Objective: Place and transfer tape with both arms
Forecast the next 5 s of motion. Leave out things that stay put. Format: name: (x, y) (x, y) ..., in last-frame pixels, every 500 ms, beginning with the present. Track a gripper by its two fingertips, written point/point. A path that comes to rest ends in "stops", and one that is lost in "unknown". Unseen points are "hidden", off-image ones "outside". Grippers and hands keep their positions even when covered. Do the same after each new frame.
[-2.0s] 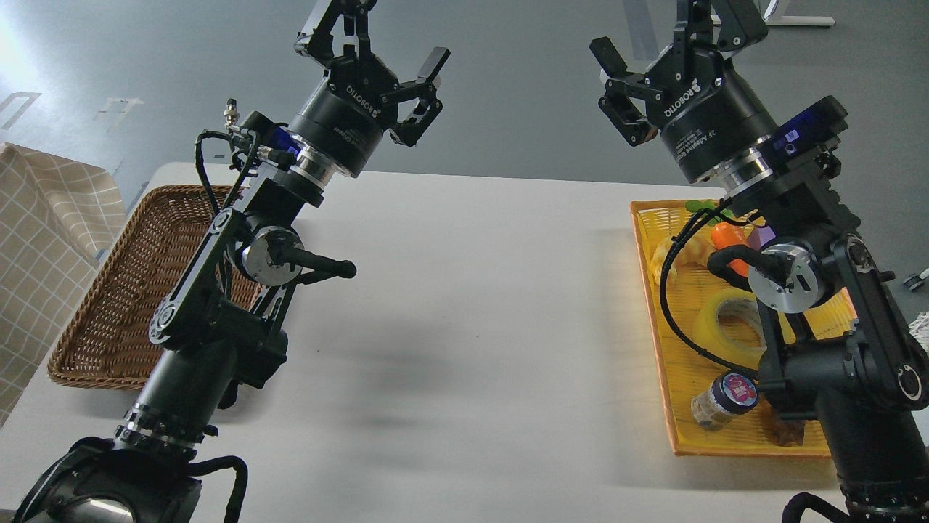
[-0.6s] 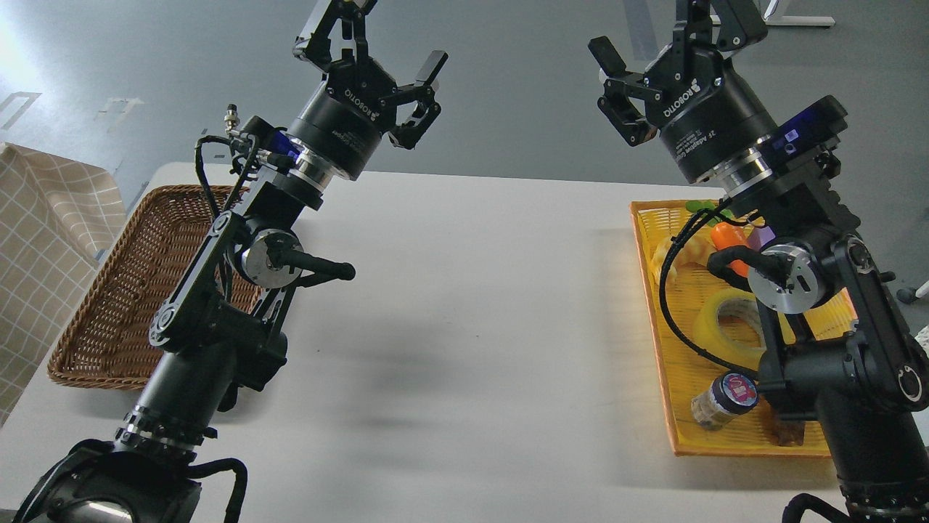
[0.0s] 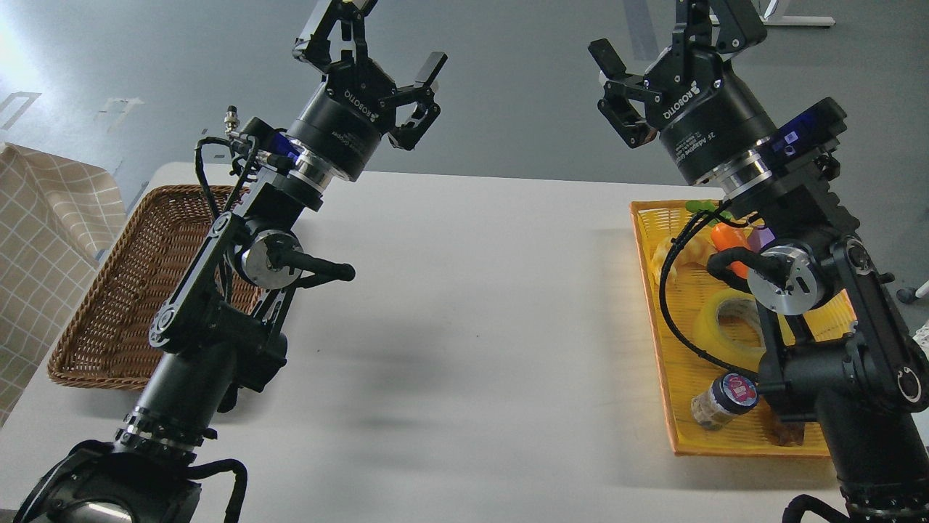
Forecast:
robot's right gripper: outside/(599, 36) outside/(598, 40) outside/(600, 40) outside/(603, 37) outside/(605, 34) outside/(606, 28) outside/(607, 26) outside/(606, 27) outside/(613, 23) outside/(711, 36) (818, 5)/(820, 65)

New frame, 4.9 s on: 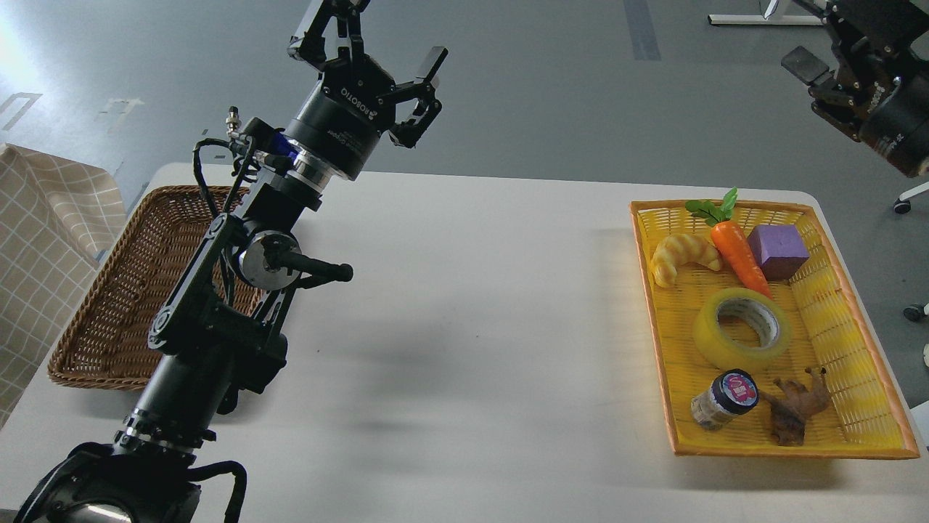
robot's left gripper: outside/(436, 45) outside/(435, 45) outside/(432, 45) outside/(433, 50) outside/(434, 54) outside/(433, 54) outside/(431, 58) outside/(431, 61) outside/(431, 62) outside/(429, 64) (365, 4)/(424, 66)
robot's right gripper: outside/(789, 50) (840, 68)/(859, 113) (875, 51)/(878, 95) (905, 65)/(920, 104) (849, 197)/(905, 203) (808, 266)/(859, 274) (793, 299)/(846, 306) (786, 306)/(838, 315) (761, 313)/(814, 314) (743, 321)/(794, 320) (742, 326)/(779, 324)

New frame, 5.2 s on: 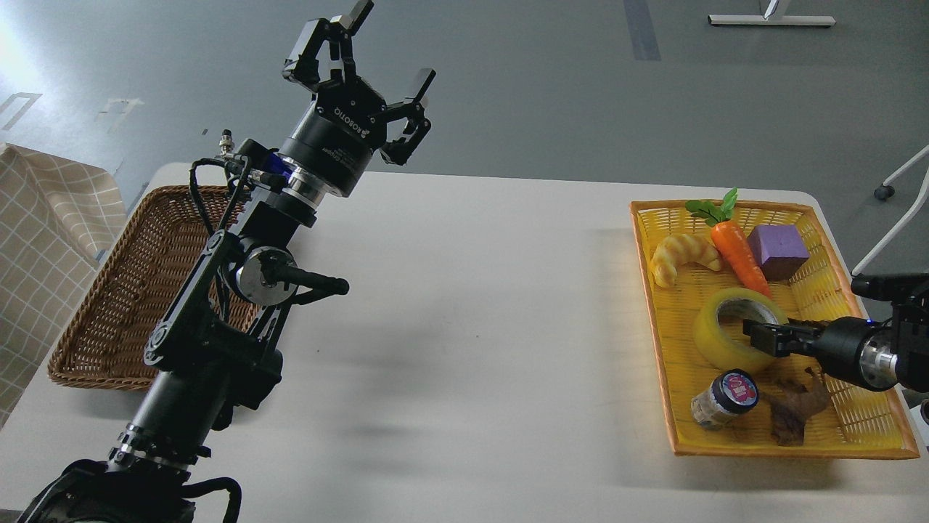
yellow tape roll: (742, 328) (742, 328) (749, 336) (749, 338) (749, 316) (680, 216) (548, 250) (466, 284) (469, 293) (466, 302) (466, 302)
robot's left gripper: (365, 4)/(424, 67) (364, 6)/(422, 68) (360, 6)/(418, 68) (359, 9)/(416, 70) (359, 11)/(415, 72) (359, 12)/(415, 73) (349, 10)/(405, 72) (336, 13)/(393, 73) stops
robot's right gripper: (743, 326)/(776, 325) (748, 327)/(770, 325) (757, 331)/(776, 330) (766, 330)/(778, 328) (767, 310)/(779, 308) (722, 199)/(734, 196) (537, 225)/(547, 219) (473, 267)/(482, 260) (478, 277)/(488, 269) (474, 285)/(496, 269) (467, 253)/(510, 227)

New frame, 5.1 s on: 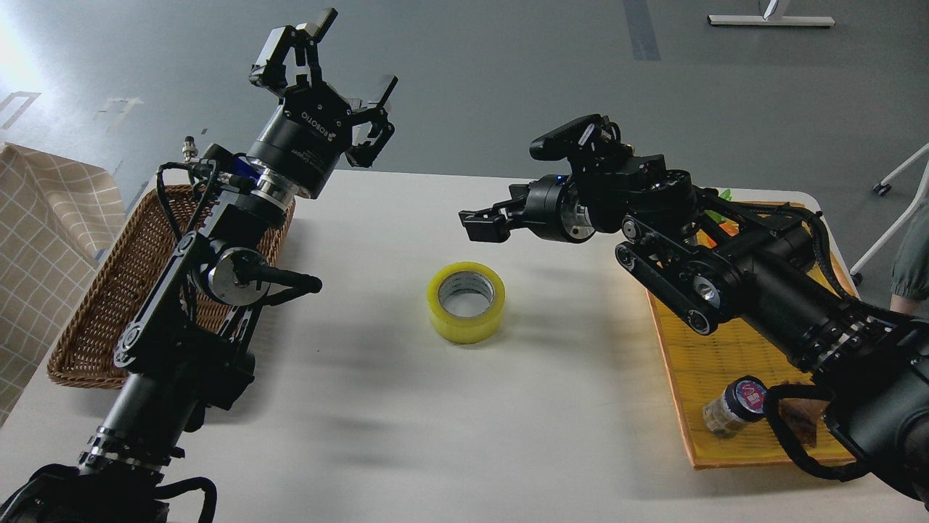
robot's left gripper: (329, 13)/(387, 73) (324, 12)/(381, 72) (322, 24)/(375, 84) (297, 13)/(354, 71) (288, 4)/(353, 60) (287, 3)/(352, 59) (347, 21)/(382, 74) (453, 95)/(422, 119) (484, 199)/(436, 190) (464, 218)/(417, 207) (482, 268)/(437, 249)
robot's right gripper: (462, 227)/(508, 202) (499, 106)/(548, 101) (636, 9)/(644, 50) outside/(696, 23) outside/(731, 24) outside/(751, 53) outside/(751, 57) outside/(752, 49) outside/(752, 38) outside/(765, 29) outside/(776, 25)

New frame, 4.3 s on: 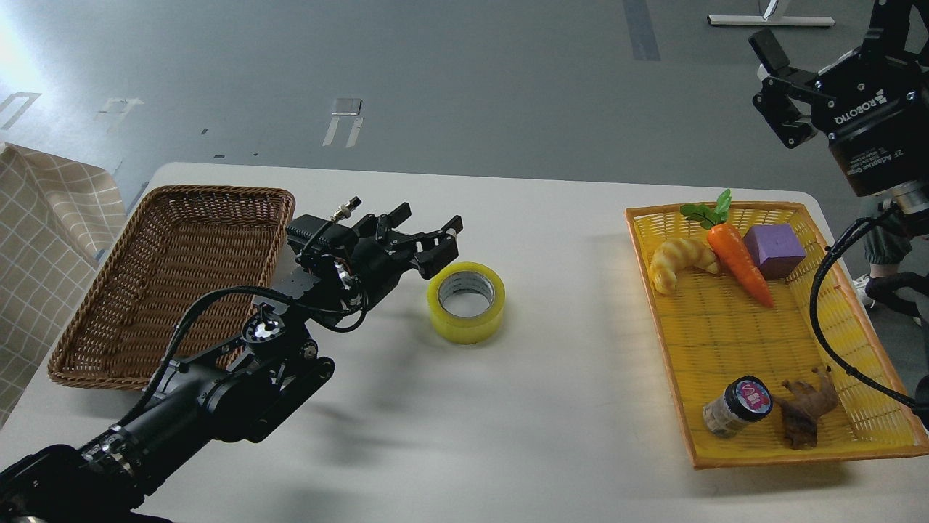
yellow tape roll: (466, 302) (466, 302) (466, 302) (466, 302) (466, 302) (465, 301) (464, 298) (467, 289) (466, 250) (404, 184) (314, 169)
robot's left gripper: (458, 220)/(411, 208) (482, 257)/(436, 239) (470, 262)/(425, 245) (475, 274)/(431, 258) (467, 280)/(423, 264) (470, 285)/(429, 268) (451, 280)/(451, 280) (453, 271)/(453, 271) (449, 245)/(449, 245) (386, 164)/(386, 164) (293, 135)/(293, 135)
robot's right gripper: outside/(763, 27) outside/(775, 23) outside/(781, 28) outside/(779, 38) outside/(782, 56) outside/(787, 64) (868, 5)/(786, 77) (864, 16)/(785, 86) (857, 28)/(780, 96) (859, 31)/(782, 98) (857, 36)/(781, 102)

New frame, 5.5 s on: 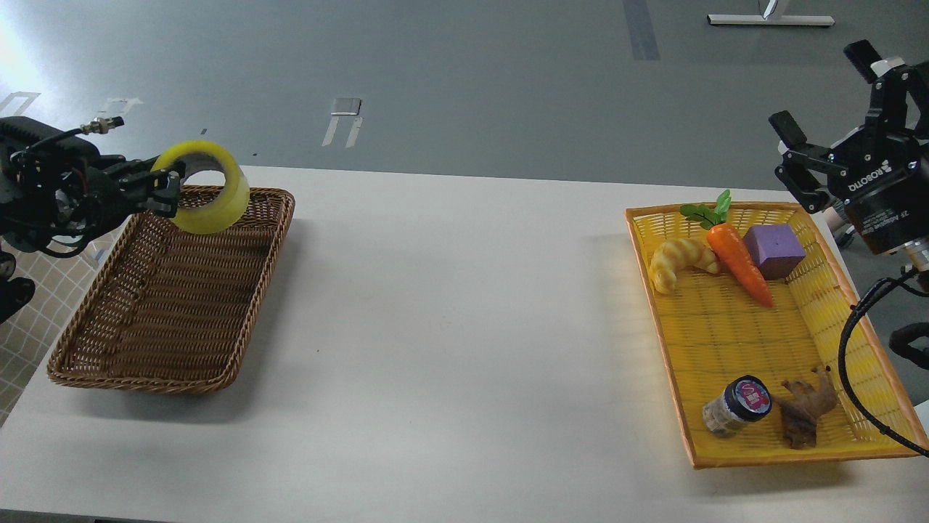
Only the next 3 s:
yellow tape roll: (200, 187) (170, 260) (176, 279) (185, 284) stops
robot's left gripper: (180, 157)/(180, 157) (145, 236)/(145, 236) (151, 259)/(149, 259) (175, 270)/(125, 254) (173, 225)/(120, 214) (261, 105)/(233, 124) (335, 12)/(346, 64)
robot's right gripper: (855, 43)/(781, 108) (850, 51)/(777, 116) (846, 68)/(776, 130) (843, 72)/(773, 134) (842, 85)/(774, 146) (853, 68)/(779, 130) (884, 16)/(793, 83)

